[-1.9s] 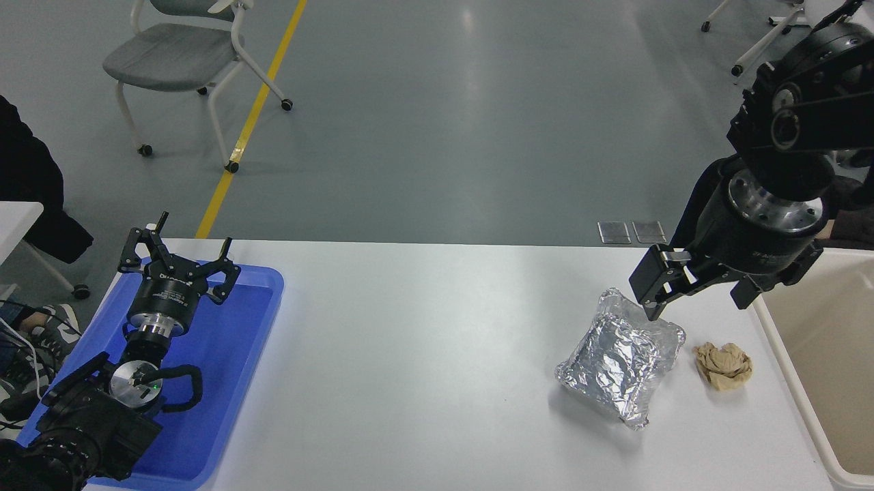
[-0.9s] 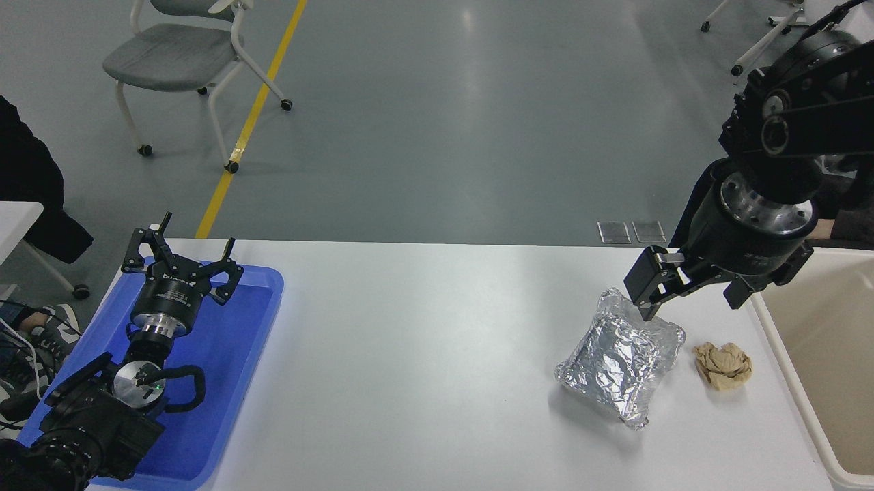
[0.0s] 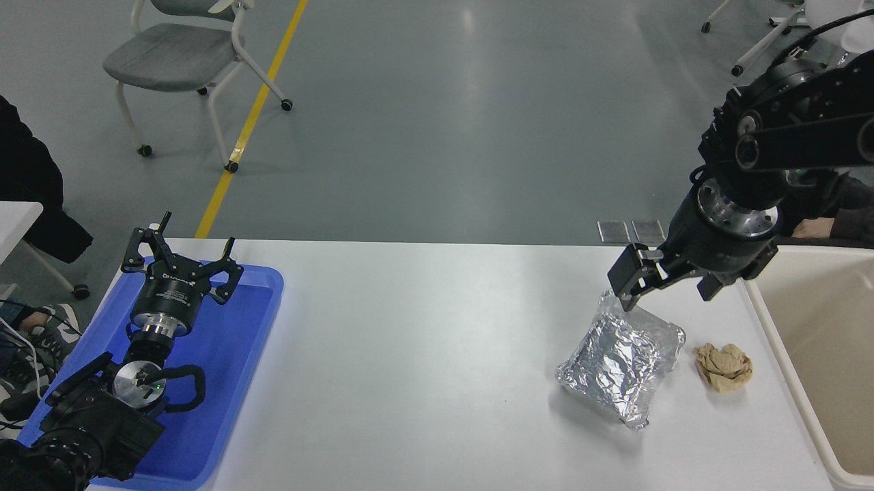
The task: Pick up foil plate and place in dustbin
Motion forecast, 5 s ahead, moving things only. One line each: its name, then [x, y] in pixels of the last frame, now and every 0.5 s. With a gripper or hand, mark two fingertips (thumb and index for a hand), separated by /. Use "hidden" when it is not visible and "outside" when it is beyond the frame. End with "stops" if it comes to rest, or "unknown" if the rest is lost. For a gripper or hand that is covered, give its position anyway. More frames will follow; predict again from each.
crinkled aluminium foil plate: [621, 357] [621, 357] [621, 357] [621, 357] [621, 357] [621, 357] [623, 359] [615, 347] [626, 314] [653, 278] [676, 253]
robot's right gripper: [634, 300]/[706, 291] [641, 305]/[707, 300] [653, 331]/[716, 332] [656, 356]/[718, 366] [654, 369]/[714, 384] [643, 374]/[694, 390] [644, 376]/[673, 385] [641, 347]/[670, 354] [656, 300]/[689, 304] [684, 259]/[721, 261] [708, 232]/[749, 233]

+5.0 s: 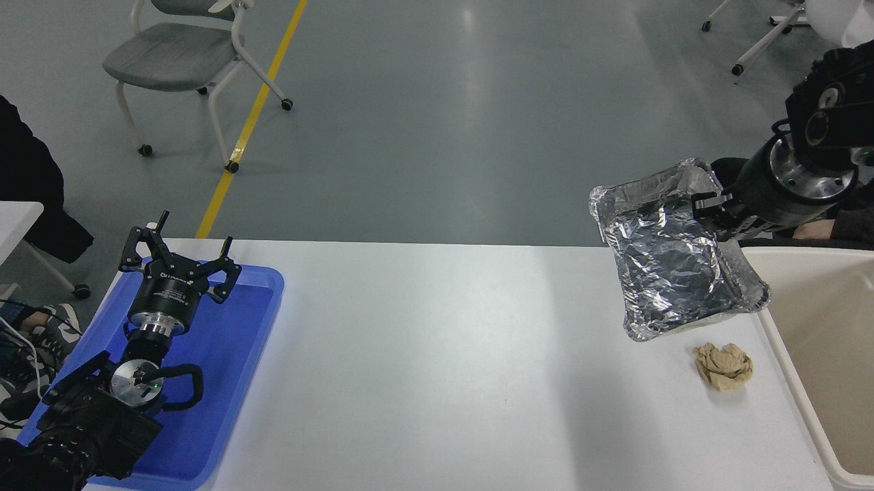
crinkled aluminium foil plate: [677, 251] [733, 244] [865, 255] [873, 306] [859, 338] [843, 350] hidden hidden hidden hidden hidden
seated person's hand: [803, 226]/[793, 236] [803, 226]/[795, 236] outside [830, 166]/[823, 177] outside outside outside outside outside outside outside
robot's right gripper: [710, 231]/[751, 232] [784, 230]/[831, 229] outside outside outside outside outside [797, 328]/[867, 336] [723, 314]/[790, 314] [676, 307]/[746, 306] [655, 284]/[729, 283]

